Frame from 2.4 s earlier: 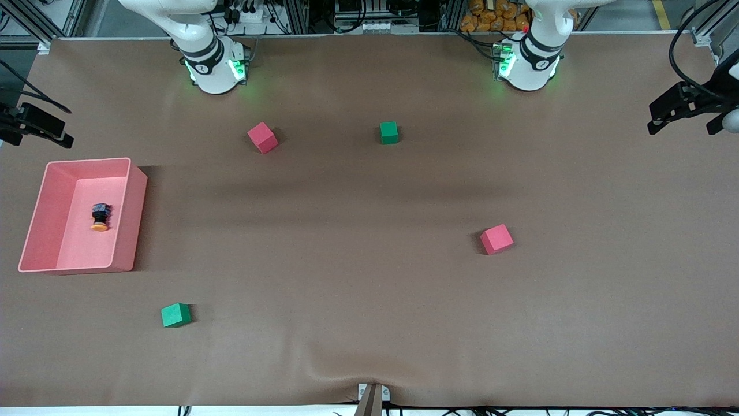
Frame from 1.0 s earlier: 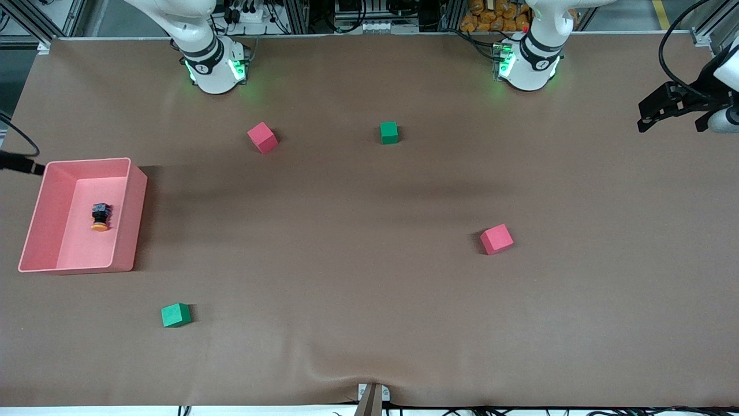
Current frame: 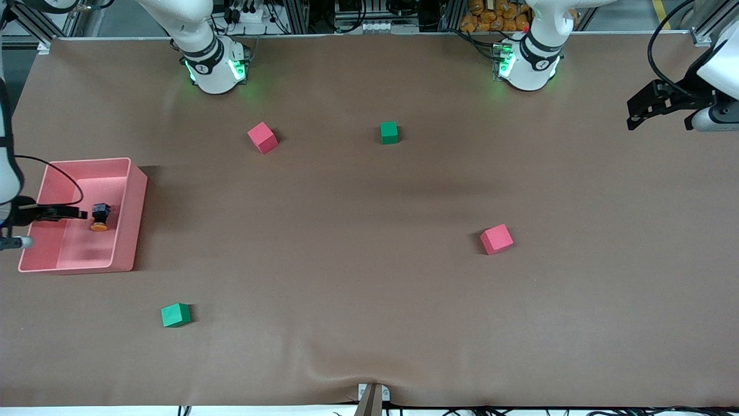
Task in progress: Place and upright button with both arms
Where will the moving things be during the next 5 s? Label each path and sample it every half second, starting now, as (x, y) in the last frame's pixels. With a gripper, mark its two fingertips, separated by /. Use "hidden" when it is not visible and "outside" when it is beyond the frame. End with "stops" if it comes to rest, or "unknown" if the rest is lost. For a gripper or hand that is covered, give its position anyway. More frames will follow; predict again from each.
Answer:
black push button with orange cap: (100, 216) (100, 216) (100, 216) (100, 216) (87, 217) (71, 215) (133, 225) (270, 230) (350, 225) (361, 223) (364, 221)
robot's left gripper: (631, 126)/(685, 125) (626, 131)/(679, 131) (628, 132)/(680, 131) (627, 132)/(679, 131) (629, 132)/(681, 131) (610, 139)/(659, 140) (570, 156)/(614, 161) (512, 168)/(553, 172) (471, 181)/(505, 183) (450, 192)/(481, 191) (436, 199)/(464, 196)
robot's right gripper: (56, 217)/(83, 215) (74, 221)/(102, 218) (84, 219)/(109, 217) (96, 219)/(107, 218) (82, 219)/(93, 218) (67, 216)/(79, 216) (132, 226)/(145, 225) (266, 233)/(280, 231) (343, 223)/(356, 221) (358, 221)/(371, 219) (348, 227)/(378, 224)

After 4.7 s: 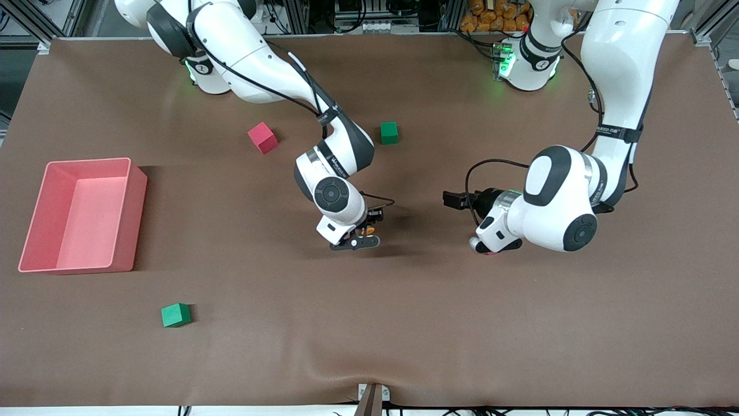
robot's left gripper: (444, 196)/(473, 194) (422, 207)/(448, 201) (390, 217)/(414, 209) (357, 223)/(378, 212) (350, 218)/(369, 208) (351, 215)/(372, 207) (354, 215)/(374, 208) (352, 214)/(371, 207) (352, 219)/(370, 212) (353, 217)/(365, 213) (353, 223)/(365, 220)
robot's right gripper: (353, 223)/(373, 221) (339, 230)/(370, 227) (254, 240)/(289, 243) (158, 232)/(192, 242) (62, 197)/(103, 208) (24, 143)/(66, 155) (19, 142)/(65, 151) (15, 137)/(61, 146) (23, 132)/(69, 139) stops

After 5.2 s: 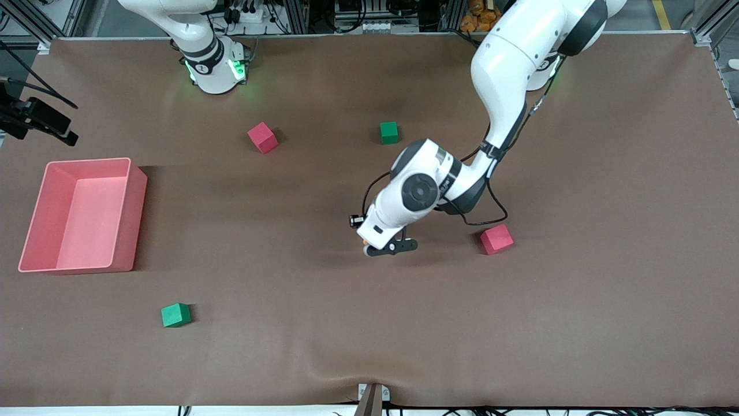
black push button with orange cap: (365, 231) (356, 233) (349, 233) (345, 227) (346, 225) (345, 220) stops
robot's left gripper: (358, 226)/(372, 224) (352, 229)/(367, 227) (340, 232)/(353, 229) (338, 228)/(351, 226) (340, 226)/(353, 225) (332, 219)/(357, 215) (313, 198)/(342, 190) (318, 174)/(348, 162) (380, 161)/(420, 150) (474, 147)/(521, 139) (539, 151)/(589, 148)

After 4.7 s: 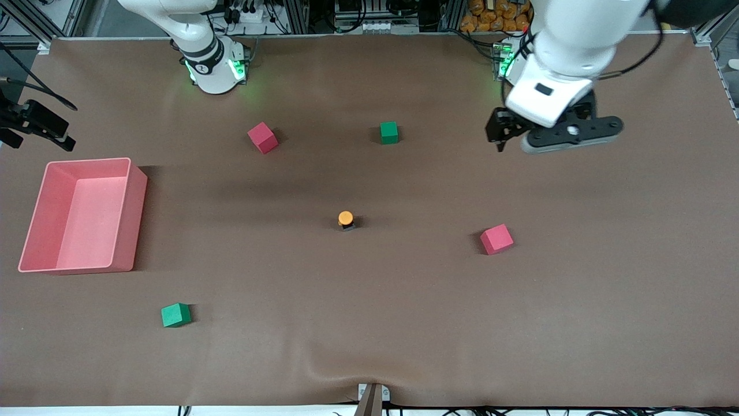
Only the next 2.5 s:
robot's left gripper: (499, 148)/(548, 140) (567, 156)/(615, 153) (581, 157)/(627, 154) (607, 160)/(655, 156) (613, 159)/(662, 155) (635, 148)/(686, 142)

